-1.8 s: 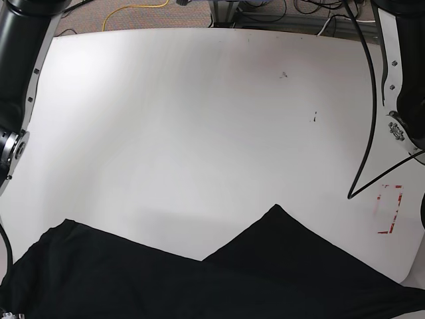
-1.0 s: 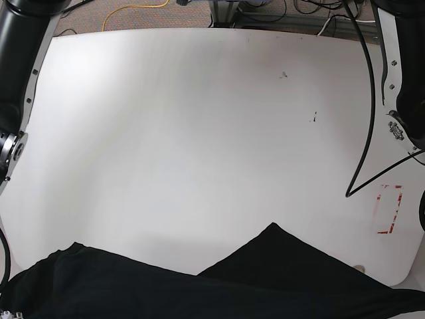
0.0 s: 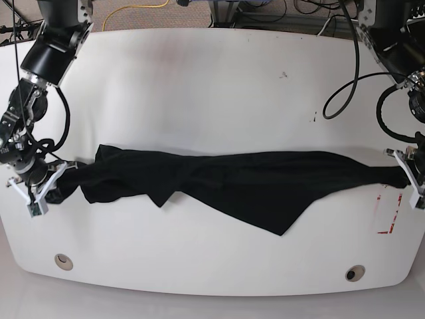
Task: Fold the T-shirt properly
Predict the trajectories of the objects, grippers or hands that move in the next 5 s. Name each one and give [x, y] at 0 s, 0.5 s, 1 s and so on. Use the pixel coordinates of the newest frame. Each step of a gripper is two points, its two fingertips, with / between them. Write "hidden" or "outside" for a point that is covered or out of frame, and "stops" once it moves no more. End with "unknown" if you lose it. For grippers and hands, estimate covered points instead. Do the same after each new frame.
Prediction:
black T-shirt: [226, 181] [233, 158] [239, 141] [241, 134] [241, 132] [241, 132] [241, 132] [241, 132] [241, 132] [242, 133] [263, 141]
robot's left gripper: [404, 189]/[403, 189] [402, 131]/[401, 131] [404, 104]/[403, 104] [411, 99]/[404, 96] [418, 129]/[394, 121] [382, 179]/[358, 173] [354, 189]/[332, 186] [326, 194]/[305, 192] [310, 196]/[289, 193] [300, 190]/[299, 189] [333, 196]/[332, 196]
robot's right gripper: [57, 202]/[56, 202] [77, 144]/[76, 144] [90, 122]/[90, 122] [91, 113]/[91, 113] [92, 111]/[91, 111] [92, 113]/[91, 113] [95, 113]/[94, 113] [95, 115]/[94, 115] [95, 115]/[94, 115] [95, 117]/[94, 117] [87, 144]/[86, 144]

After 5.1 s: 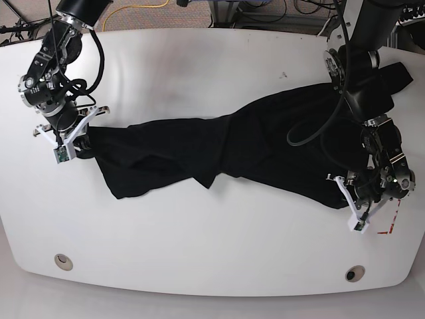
black T-shirt: [269, 143] [278, 182] [252, 223] [232, 253] [252, 263] [316, 216] [347, 193] [349, 191] [350, 190] [349, 187] [347, 185]
robot's left gripper: [342, 200]/[341, 200] [384, 233]/[384, 232] [424, 276]/[423, 276] outside outside outside outside outside outside outside outside
robot's right gripper: [86, 150]/[85, 150] [70, 196]/[69, 197] [60, 246]/[59, 246] [45, 296]/[44, 296] outside outside [15, 290]/[15, 290] [21, 277]/[21, 277] [48, 257]/[47, 257] [67, 249]/[66, 250] [118, 214]/[115, 215]

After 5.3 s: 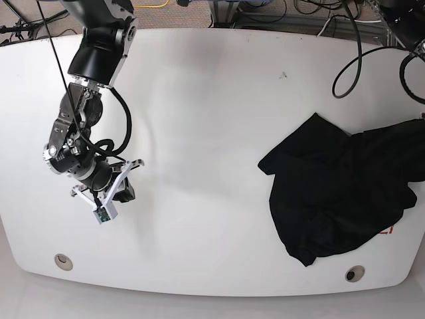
black T-shirt: [346, 184] [349, 180] [351, 177] [352, 176] [352, 176] [352, 175] [348, 176] [319, 176] [280, 171] [268, 162] [256, 154]
robot's left gripper: outside outside outside [404, 189]/[370, 184] [354, 202]/[324, 197] [340, 205]/[310, 202] [332, 191]/[304, 191] [293, 188]/[266, 183] [239, 169]/[214, 153] [218, 147]/[195, 122] [227, 164]/[202, 134]
robot's right gripper: [131, 199]/[128, 200] [135, 189]/[132, 190] [133, 189]/[130, 190] [132, 189]/[129, 190] [131, 183]/[128, 185] [130, 181]/[127, 182] [122, 179]/[119, 180] [120, 180]/[117, 181] [108, 181]/[105, 182] [109, 183]/[106, 184] [126, 175]/[108, 179]

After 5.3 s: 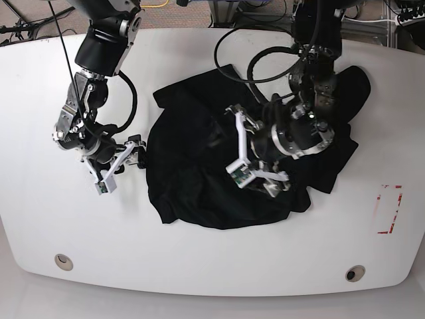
black T-shirt: [249, 149] [250, 149] [251, 149] [251, 149] [251, 149] [250, 149] [249, 149] [243, 151] [234, 160] [235, 179] [257, 232]
robot's left gripper: [238, 184]/[212, 149] [346, 198]/[310, 178] [415, 183]/[379, 177] [407, 134]/[377, 135] [389, 101]/[361, 99] [377, 100]/[349, 95] [358, 107]/[330, 98] [342, 99]/[341, 99] [369, 136]/[368, 135] [398, 220]/[396, 219] outside
robot's right gripper: [144, 169]/[123, 172] [163, 163]/[143, 165] [186, 161]/[166, 165] [175, 161]/[174, 161] [174, 161]/[174, 161] [174, 161]/[174, 161] [175, 161]/[174, 161] [171, 165]/[170, 165] [139, 177]/[138, 177] [106, 207]/[105, 207] [83, 259]/[82, 259]

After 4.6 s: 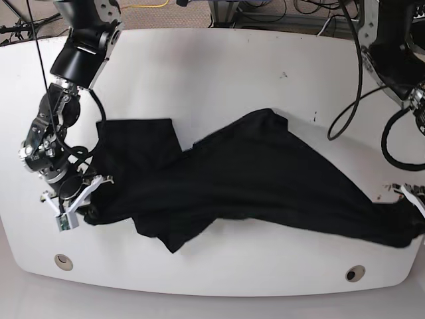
black T-shirt: [236, 183] [262, 245] [226, 280] [223, 255] [223, 219] [224, 186] [224, 153] [228, 142] [230, 139] stops
robot's left gripper: [405, 237]/[404, 236] outside outside [417, 300]/[415, 300] [392, 224]/[391, 224] [376, 154]/[375, 154] [377, 123]/[376, 122] [381, 112]/[380, 112] [384, 109]/[383, 108] [383, 109]/[382, 109] [379, 110]/[378, 110]
robot's right gripper: [99, 216]/[98, 216] [82, 270]/[81, 270] outside [40, 285]/[39, 285] [55, 201]/[54, 201] [84, 131]/[83, 131] [100, 100]/[99, 100] [106, 88]/[105, 88] [115, 96]/[81, 101] [110, 154]/[74, 159] [129, 189]/[102, 192]

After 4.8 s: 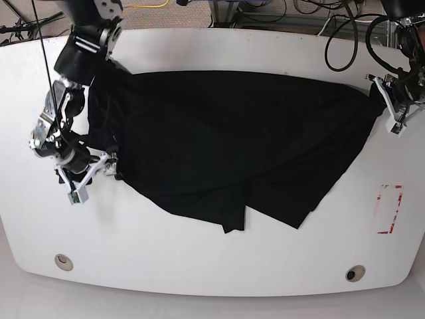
black T-shirt: [230, 139] [230, 139] [227, 140] [215, 145] [203, 150] [181, 174] [169, 228] [203, 272] [186, 271] [198, 209] [208, 166]
robot's left gripper: [379, 108]/[378, 108] [380, 113]/[379, 113] [380, 117]/[379, 117] [380, 117]/[379, 117] [378, 150]/[377, 149] [363, 217]/[362, 217] [379, 293]/[378, 293] outside [387, 317]/[386, 317] [359, 239]/[358, 239] [354, 165]/[353, 164]
robot's right gripper: [121, 179]/[90, 182] [136, 186]/[111, 187] [154, 185]/[130, 185] [146, 179]/[146, 179] [118, 177]/[117, 178] [71, 219]/[70, 219] [41, 285]/[40, 285] outside outside [24, 199]/[24, 199] [69, 124]/[68, 125]

